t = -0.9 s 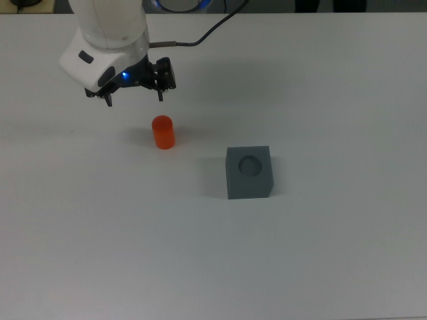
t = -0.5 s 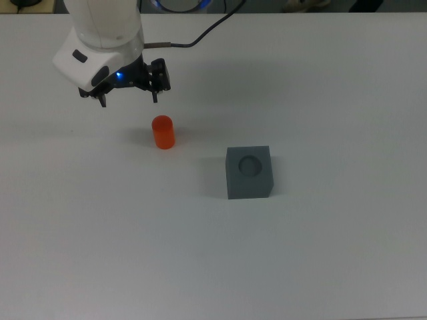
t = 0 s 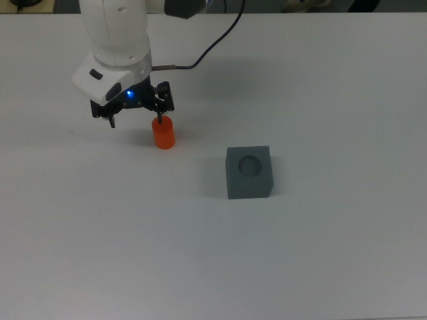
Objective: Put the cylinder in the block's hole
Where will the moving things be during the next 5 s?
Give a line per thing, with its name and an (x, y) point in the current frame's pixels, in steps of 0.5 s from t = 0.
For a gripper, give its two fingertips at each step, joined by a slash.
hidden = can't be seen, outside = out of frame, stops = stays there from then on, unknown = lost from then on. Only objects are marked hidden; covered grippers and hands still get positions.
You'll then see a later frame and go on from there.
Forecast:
orange cylinder: (163, 132) (163, 132) (161, 132) (161, 135) (183, 133) (223, 149) (251, 153) (258, 152) (253, 156) stops
gripper: (115, 125)/(159, 121) (137, 124)/(177, 117) (145, 128)/(173, 123) (149, 130)/(170, 126) (170, 126)/(194, 123) (209, 142)/(234, 139) (240, 146)/(264, 142) (246, 146)/(270, 141) (242, 150)/(265, 146) (235, 153)/(263, 148) (211, 141)/(257, 135)

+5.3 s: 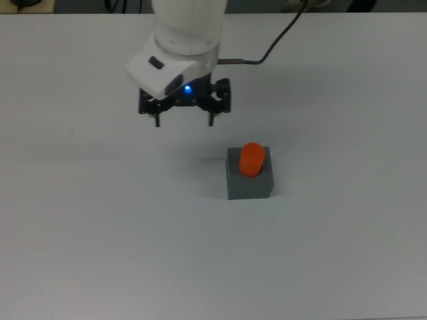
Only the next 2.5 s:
gripper: (158, 123)/(206, 122) (126, 125)/(173, 123) (123, 126)/(169, 123) stops

